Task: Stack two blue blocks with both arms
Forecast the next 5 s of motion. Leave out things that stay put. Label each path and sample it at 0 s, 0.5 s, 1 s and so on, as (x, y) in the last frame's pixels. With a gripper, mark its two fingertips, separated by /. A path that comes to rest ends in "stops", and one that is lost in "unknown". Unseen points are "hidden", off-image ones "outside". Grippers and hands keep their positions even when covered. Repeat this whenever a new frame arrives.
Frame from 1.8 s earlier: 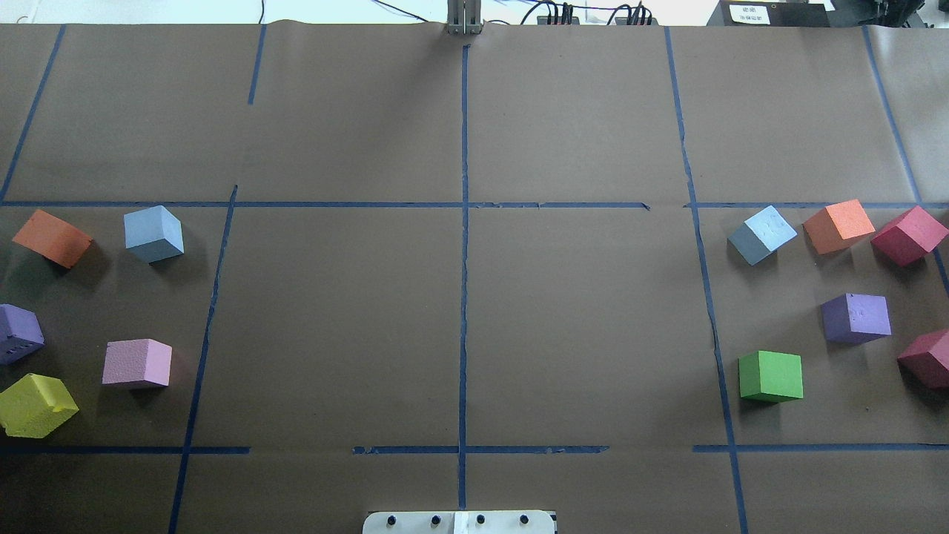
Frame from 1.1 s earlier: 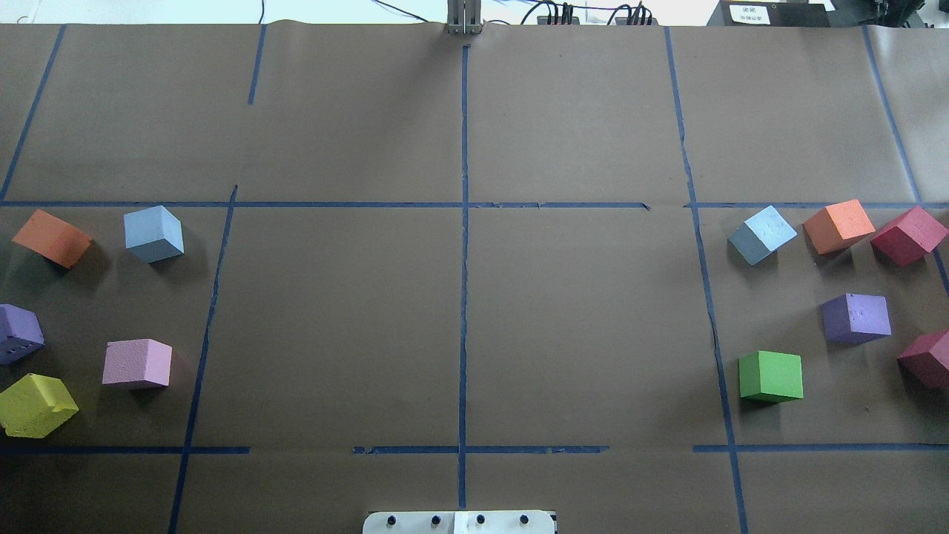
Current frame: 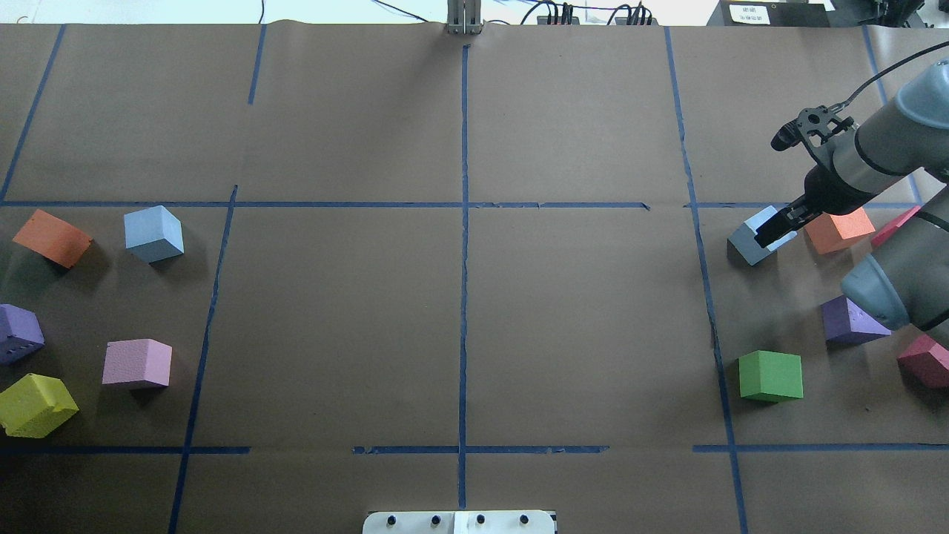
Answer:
light blue block: (762, 234) (762, 234) (755, 232) (667, 226) (534, 233) (456, 243) stops
robot's right gripper: (760, 241)/(801, 216) (751, 253)/(790, 230) (744, 251)/(773, 234) (667, 230)/(694, 221) (506, 239)/(538, 239) (436, 251)/(467, 254) (440, 252)/(474, 255) (430, 240)/(484, 244) (466, 189)/(526, 191) (662, 173)/(720, 161) (910, 193)/outside

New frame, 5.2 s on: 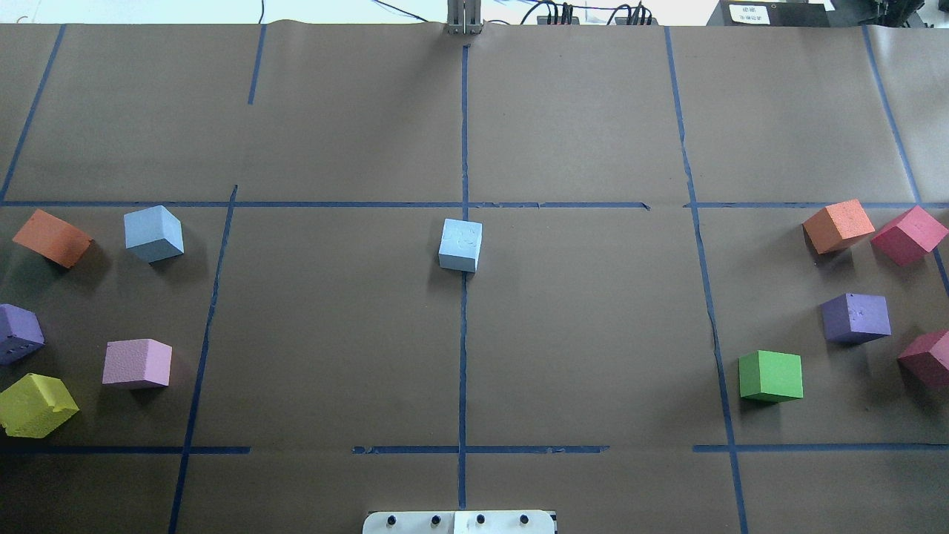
light blue block: (153, 233) (153, 233) (153, 233) (153, 233) (156, 233) (160, 233) (205, 207) (337, 201) (416, 216) (455, 231) (461, 236)
robot's left gripper: outside outside (46, 211)/(103, 201) (114, 222)/(169, 215) (125, 232)/(179, 226) (142, 237)/(179, 234) (188, 210)/(218, 208) (321, 192)/(353, 192) (423, 212)/(455, 217) (443, 232)/(474, 240) (450, 232)/(481, 241)

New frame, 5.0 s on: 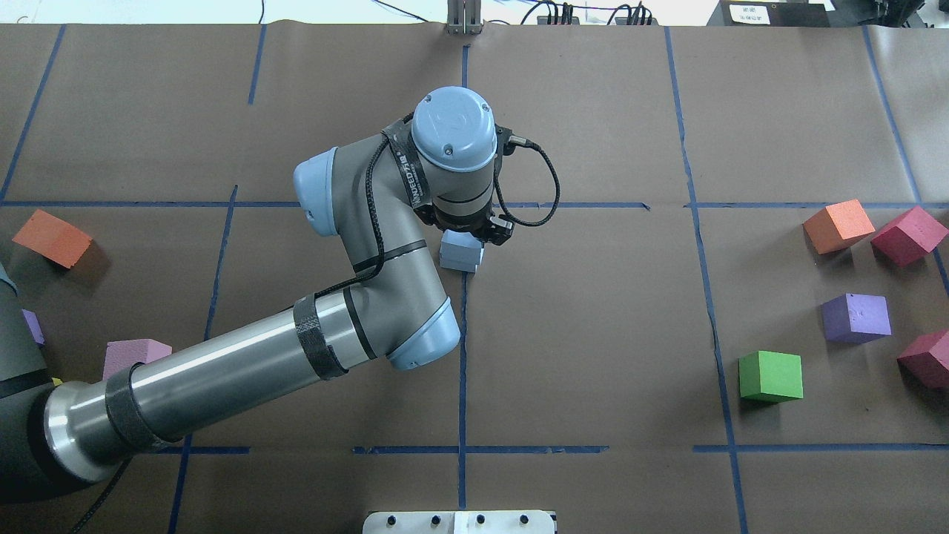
robot's left gripper: (450, 232)/(481, 241) (445, 224)/(481, 235) (419, 200)/(475, 212) (334, 182)/(391, 196) (92, 174)/(145, 200) outside outside outside outside outside outside

